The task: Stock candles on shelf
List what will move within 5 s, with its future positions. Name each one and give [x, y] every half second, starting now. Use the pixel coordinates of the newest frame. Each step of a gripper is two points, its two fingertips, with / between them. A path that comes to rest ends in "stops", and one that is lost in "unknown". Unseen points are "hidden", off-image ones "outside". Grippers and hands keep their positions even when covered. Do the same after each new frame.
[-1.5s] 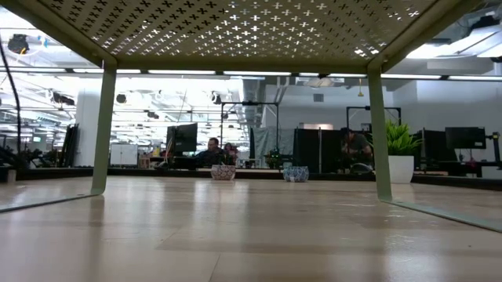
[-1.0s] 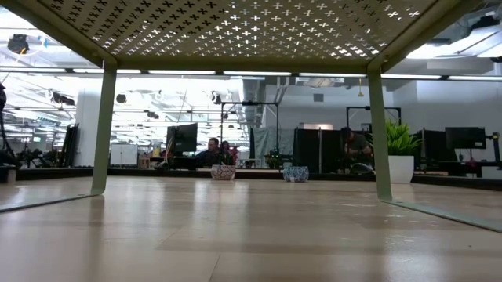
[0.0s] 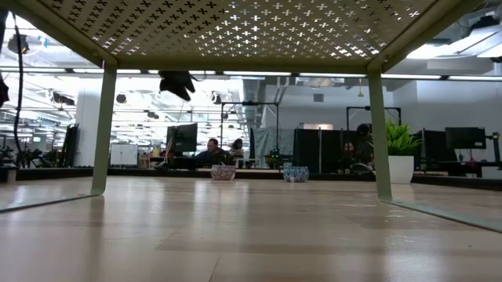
left gripper: [189, 100]/[195, 92] [180, 109]/[185, 102] [171, 118]/[175, 112] [162, 126]/[165, 122] [170, 126]/[173, 122] [179, 126]/[182, 123] [187, 125]/[191, 123] [190, 141]/[195, 137] [181, 152]/[186, 148] [179, 155]/[184, 151] [182, 154]/[187, 149]

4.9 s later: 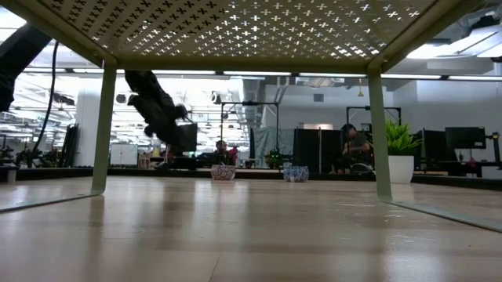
left gripper: [180, 154]/[186, 150] [186, 153]/[193, 147] [192, 151]/[199, 144] [193, 150]/[200, 144] [188, 150]/[193, 146] outside outside [185, 116]/[188, 113] [184, 141]/[189, 137] outside outside

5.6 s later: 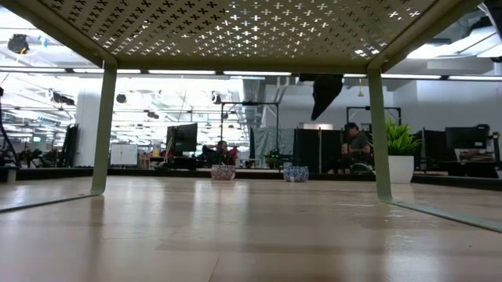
left gripper: outside outside outside [179, 136]/[185, 131] [172, 161]/[178, 158] [177, 150]/[182, 146] [188, 141]/[193, 137] [198, 151]/[202, 148] [192, 165]/[198, 162] [199, 158]/[204, 155] [202, 157]/[207, 154]

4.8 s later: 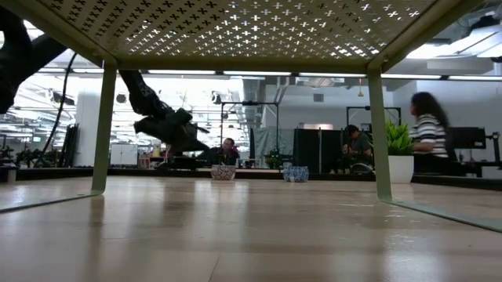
left gripper: [205, 150]/[209, 148] [198, 166]/[204, 162] [194, 171]/[199, 166] [195, 169]/[201, 164] [195, 170]/[201, 165] [194, 172]/[201, 167] [193, 173]/[200, 168] [191, 162]/[196, 158] [182, 123]/[186, 121] [185, 92]/[188, 89] outside
right gripper: outside outside outside outside outside outside outside outside [299, 105]/[316, 107] [307, 126]/[321, 129] [310, 143]/[322, 146]

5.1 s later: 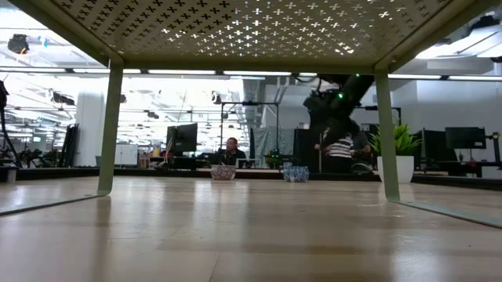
blue patterned candle: [296, 174] [296, 174] [296, 174] [301, 174] [304, 163] [306, 127] [318, 83] hidden hidden hidden hidden
right gripper: [310, 146]/[322, 150] [308, 156]/[323, 159] [302, 164]/[318, 167] [301, 167]/[315, 171] [303, 156]/[317, 161] [304, 120]/[317, 126] [315, 78]/[329, 85] outside outside outside outside

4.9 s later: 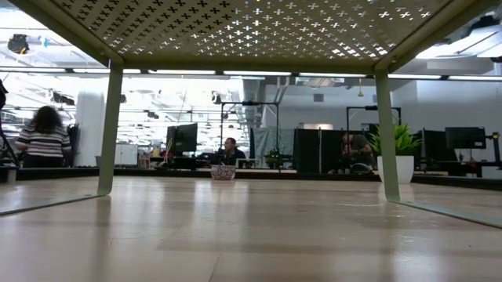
left gripper: outside outside outside outside [194, 114]/[203, 103] [194, 128]/[203, 119] [193, 143]/[203, 135] [187, 137]/[197, 131] [177, 109]/[187, 101] [177, 103]/[187, 94] [177, 103]/[188, 94]
right gripper: outside outside outside outside outside outside outside outside [233, 103]/[250, 114] [228, 134]/[246, 141] [234, 143]/[251, 147]

